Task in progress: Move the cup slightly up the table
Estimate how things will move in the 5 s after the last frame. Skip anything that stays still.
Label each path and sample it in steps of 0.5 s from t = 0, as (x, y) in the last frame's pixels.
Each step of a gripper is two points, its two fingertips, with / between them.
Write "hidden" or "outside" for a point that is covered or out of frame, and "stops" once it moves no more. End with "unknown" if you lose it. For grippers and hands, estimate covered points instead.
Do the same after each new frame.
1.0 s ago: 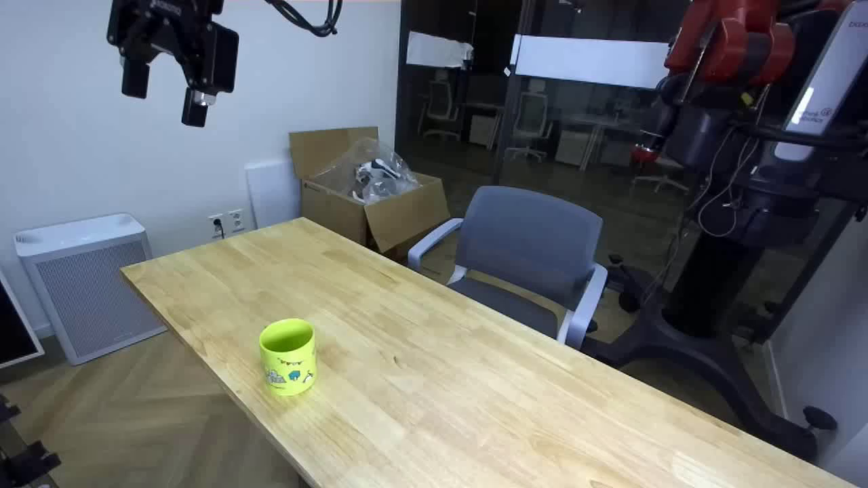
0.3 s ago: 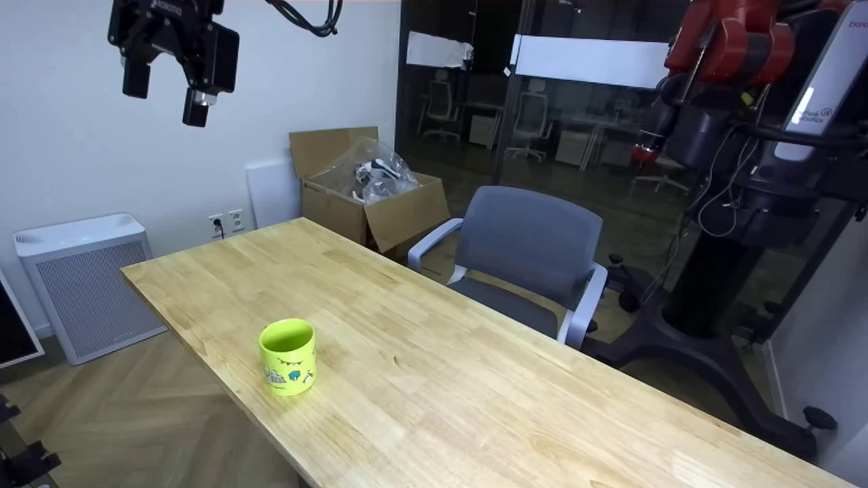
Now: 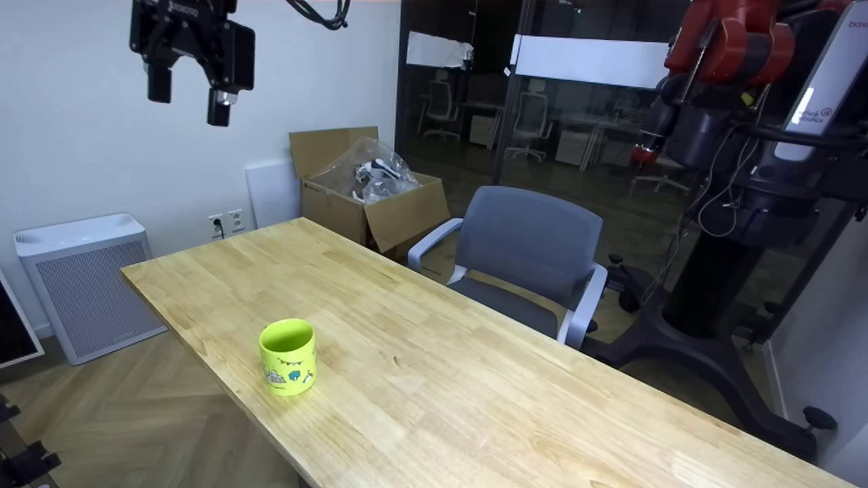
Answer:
gripper: (219, 123)/(165, 101) (354, 120)/(300, 122) (352, 138)/(292, 138) (394, 214)/(329, 223) (399, 231)/(339, 244) (383, 235)/(336, 242) (361, 256)/(316, 256) (323, 280)/(275, 277) (318, 283)/(270, 280) (318, 297)/(268, 292) (323, 326)/(275, 316)

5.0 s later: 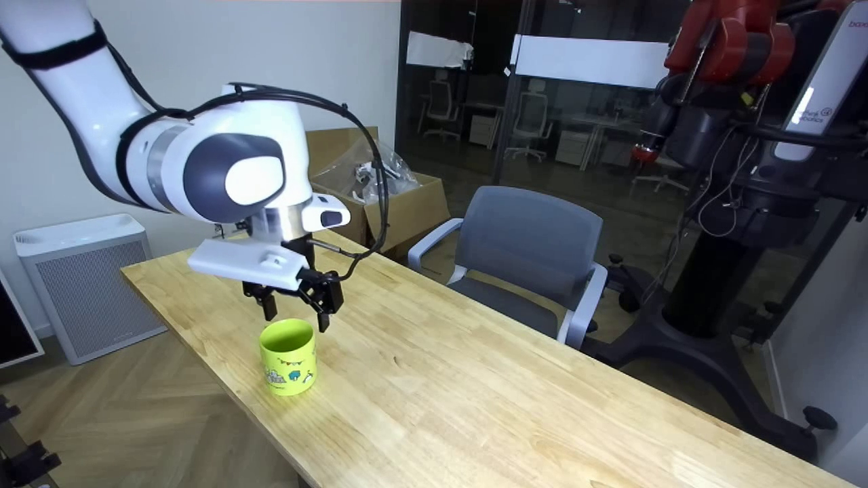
lime green patterned cup: (287, 357) (287, 357) (287, 357) (287, 357) (287, 357) (294, 354) (301, 351) (309, 349) (359, 353) (371, 348) (387, 340)
gripper: (323, 326)/(275, 316) (323, 344)/(277, 329) (321, 363)/(275, 346) (328, 367)/(284, 350) (326, 353)/(305, 346) (315, 343)/(310, 342) (315, 343)/(310, 342) (328, 345)/(323, 344) (382, 355)/(378, 353) (390, 355)/(386, 352) (405, 346)/(402, 343)

